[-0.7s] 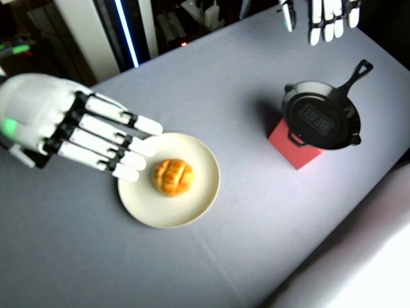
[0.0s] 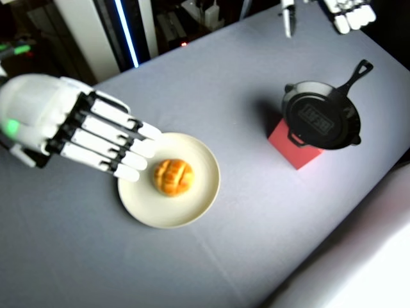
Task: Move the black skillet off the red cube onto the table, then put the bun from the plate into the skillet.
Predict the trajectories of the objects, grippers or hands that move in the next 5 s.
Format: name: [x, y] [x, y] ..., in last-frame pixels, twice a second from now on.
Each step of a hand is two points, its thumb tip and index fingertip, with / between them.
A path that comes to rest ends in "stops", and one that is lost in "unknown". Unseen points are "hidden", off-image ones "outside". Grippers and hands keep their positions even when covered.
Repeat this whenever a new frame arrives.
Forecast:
black skillet: [324, 112] [324, 112] [324, 112] [324, 111] [325, 109] [315, 98] [287, 81] [259, 64] [242, 66] [235, 78] [234, 82]
right robot hand: [289, 36]/[345, 31] [303, 59]/[355, 70] [317, 82]/[366, 110] [327, 91]/[360, 117] [332, 87]/[351, 101] [325, 76]/[343, 89] [304, 64]/[320, 77] [284, 52]/[296, 66] [272, 56]/[284, 68] [267, 66]/[280, 78] [263, 64]/[284, 81]

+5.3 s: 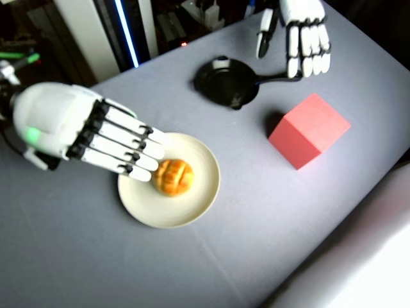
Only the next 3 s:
golden bun: [173, 177] [173, 177] [174, 173] [185, 143] [217, 80] [231, 61] [234, 72]
left robot hand: [135, 117]/[167, 139] [160, 151]/[194, 164] [166, 158]/[192, 170] [179, 132]/[202, 134] [209, 72]/[236, 66] [226, 45]/[256, 40] [234, 40]/[266, 43]
right robot hand: [259, 56]/[291, 76] [269, 37]/[308, 40] [268, 36]/[308, 40] [272, 35]/[311, 42] [288, 25]/[329, 35] [296, 21]/[337, 34] [298, 22]/[338, 35]

